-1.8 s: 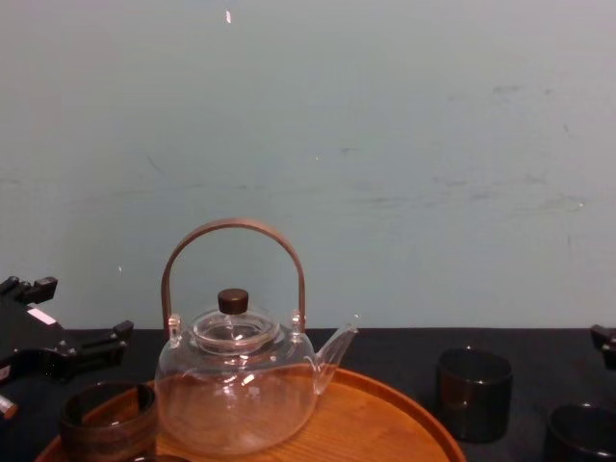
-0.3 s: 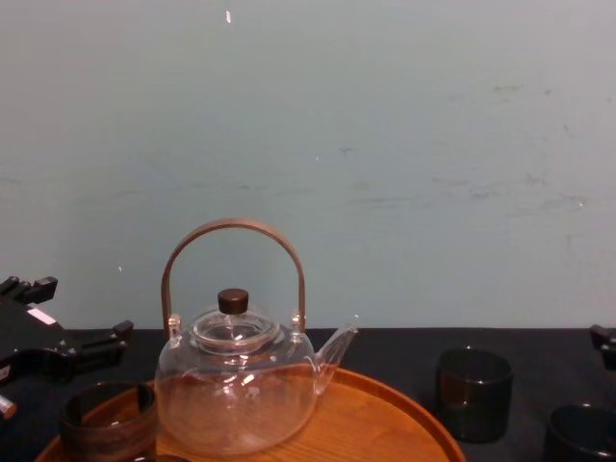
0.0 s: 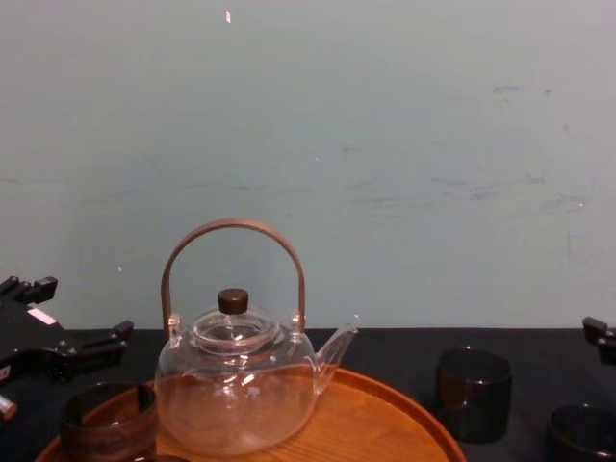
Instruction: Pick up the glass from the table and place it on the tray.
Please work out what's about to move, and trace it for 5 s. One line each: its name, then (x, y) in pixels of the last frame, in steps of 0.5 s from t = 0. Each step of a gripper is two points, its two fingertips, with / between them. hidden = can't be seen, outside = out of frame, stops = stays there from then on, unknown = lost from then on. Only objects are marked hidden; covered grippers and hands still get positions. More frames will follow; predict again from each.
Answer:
right gripper: (587, 327)/(614, 294) (574, 355)/(614, 320) (577, 405)/(614, 369) (570, 430)/(614, 400) (564, 454)/(614, 431) (560, 460)/(614, 437) (556, 460)/(614, 431) (547, 460)/(609, 427) (538, 460)/(599, 426) stops

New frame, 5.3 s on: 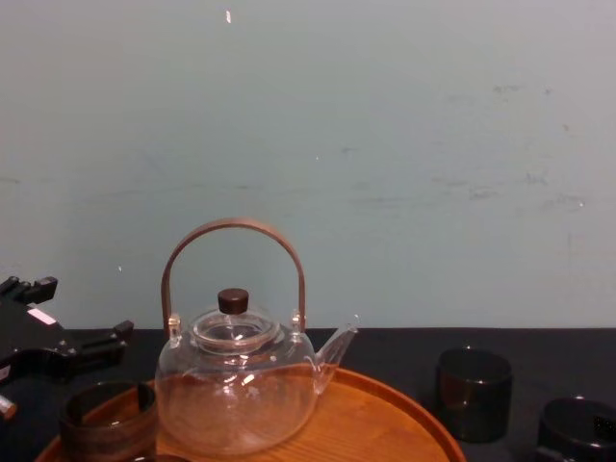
dark tinted glass: (578, 443) (578, 443) (578, 443) (579, 440) (573, 425) (523, 419) (449, 430) (384, 443) (342, 454) (319, 459) (311, 460)
right gripper: (539, 457)/(597, 426) (539, 457)/(597, 426) (539, 457)/(597, 426) (539, 454)/(597, 423) (532, 439)/(591, 406) (475, 437)/(531, 393) (402, 451)/(456, 404) (341, 460)/(394, 421) (302, 460)/(355, 438) (281, 460)/(334, 456) (272, 460)/(326, 460)

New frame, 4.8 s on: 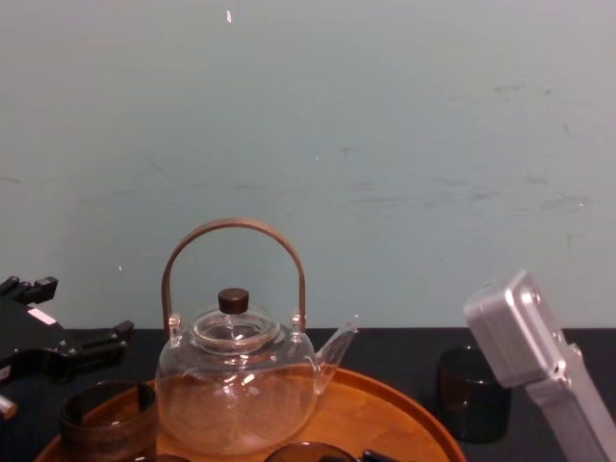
right gripper: (272, 460)/(324, 460) (272, 460)/(328, 460) (278, 460)/(338, 450) (314, 449)/(377, 388) (399, 392)/(463, 332) (528, 380)/(590, 332) (591, 400)/(614, 358) (549, 406)/(611, 371) (500, 409)/(558, 373) (486, 389)/(544, 354) (464, 377)/(518, 344)

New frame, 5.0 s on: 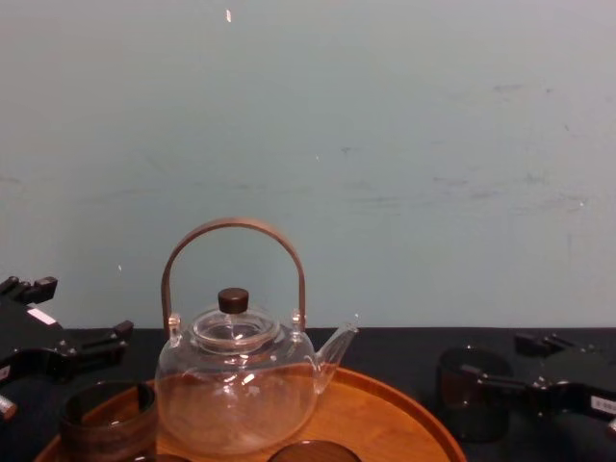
dark tinted glass: (474, 395) (474, 395) (474, 395) (474, 395) (474, 388) (474, 376) (464, 367) (436, 364) (408, 376) (382, 395) (367, 408)
right gripper: (464, 377)/(518, 344) (444, 374)/(498, 342) (438, 377)/(490, 345) (440, 377)/(489, 345) (441, 370)/(489, 339) (442, 358)/(490, 327) (432, 348)/(481, 316) (404, 345)/(453, 310) (375, 358)/(424, 322) (349, 377)/(397, 338) (333, 390)/(380, 350)

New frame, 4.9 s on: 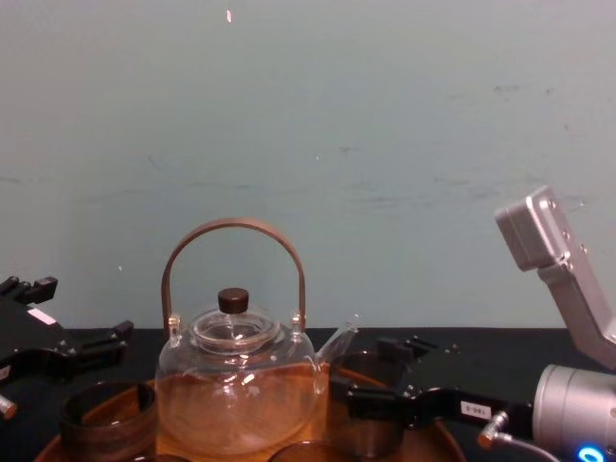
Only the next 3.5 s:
right gripper: (333, 389)/(380, 348) (334, 396)/(382, 356) (336, 401)/(383, 360) (336, 404)/(386, 361) (347, 387)/(399, 344) (365, 359)/(419, 315) (449, 343)/(504, 304) (549, 339)/(613, 304)

